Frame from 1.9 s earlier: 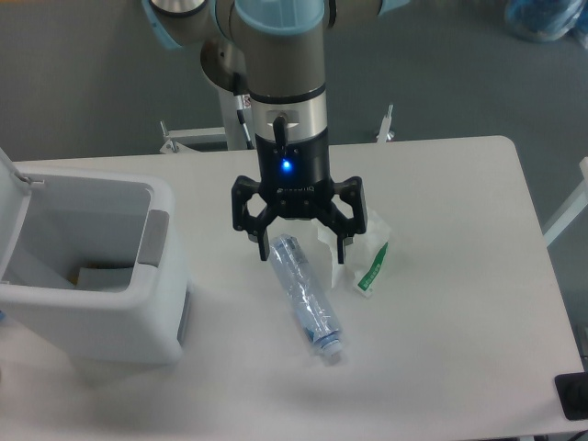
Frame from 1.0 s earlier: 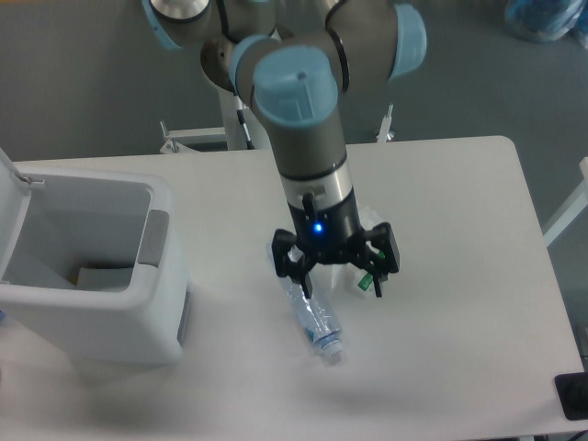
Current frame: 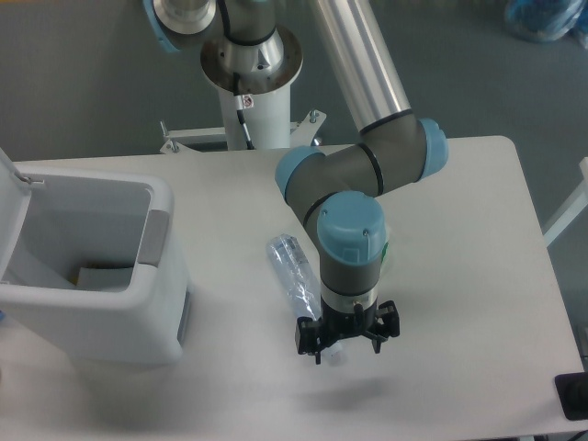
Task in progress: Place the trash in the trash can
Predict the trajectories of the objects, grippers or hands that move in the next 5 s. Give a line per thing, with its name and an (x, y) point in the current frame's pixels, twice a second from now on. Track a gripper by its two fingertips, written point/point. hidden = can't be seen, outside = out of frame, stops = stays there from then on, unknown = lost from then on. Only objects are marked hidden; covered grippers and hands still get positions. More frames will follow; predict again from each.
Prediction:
clear plastic bottle: (305, 295) (305, 295) (305, 295) (305, 295) (305, 295) (310, 292) (318, 290) (317, 280) (259, 242) (147, 211) (51, 219)
gripper: (374, 350)/(320, 360) (368, 355)/(318, 366) (367, 353)/(318, 366) (360, 354)/(322, 365) (353, 347)/(320, 357) (347, 351)/(325, 358) (345, 352)/(331, 357) (367, 360)/(348, 365) (272, 284)/(244, 281) (112, 238)/(81, 229) (2, 266)/outside

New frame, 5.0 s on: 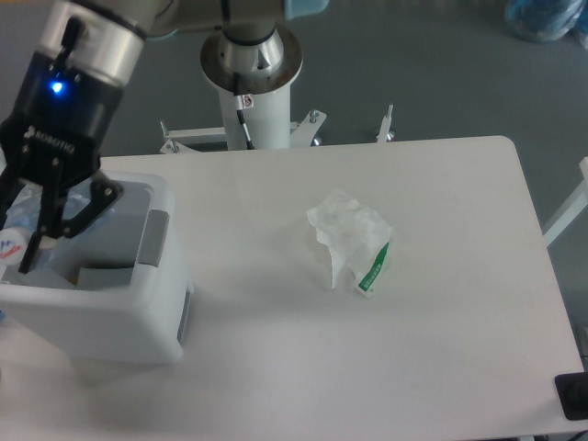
clear plastic bottle: (51, 219) (49, 242) (79, 248) stops
white wrapper with green stripe: (353, 240) (353, 240) (353, 240) (353, 240) (353, 240) (353, 240) (353, 240) (353, 240) (353, 240) (355, 244) (346, 266)
gripper: (2, 266)/outside (5, 299)/outside (54, 292)/outside (292, 261)/(217, 253) (365, 240)/(307, 251) (356, 221)/(307, 235) (328, 217)/(281, 226) (332, 214)/(287, 222) (330, 219)/(294, 225) (316, 229)/(316, 229) (328, 232)/(328, 232)

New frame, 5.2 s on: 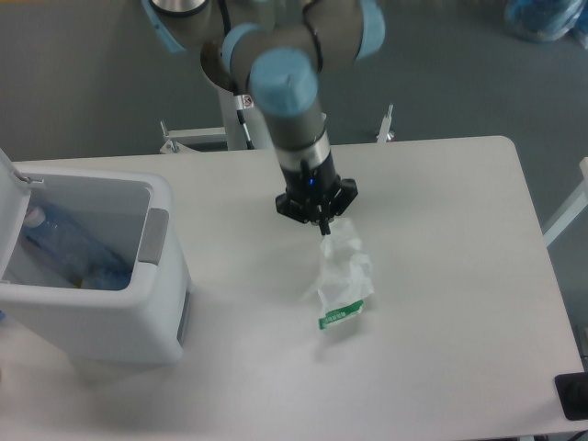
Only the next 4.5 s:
white wrapper with green stripe: (342, 276) (313, 241) (196, 203) (118, 206) (90, 234) (77, 252) (64, 264) (62, 265) (63, 268) (89, 272)
gripper: (326, 230)/(326, 230) (296, 174)/(296, 174) (196, 111)/(196, 111) (116, 123)/(116, 123) (99, 148)/(99, 148) (96, 178)/(96, 178) (84, 200)/(84, 200) (74, 234)/(74, 234) (97, 220)/(34, 195) (97, 214)/(31, 188)

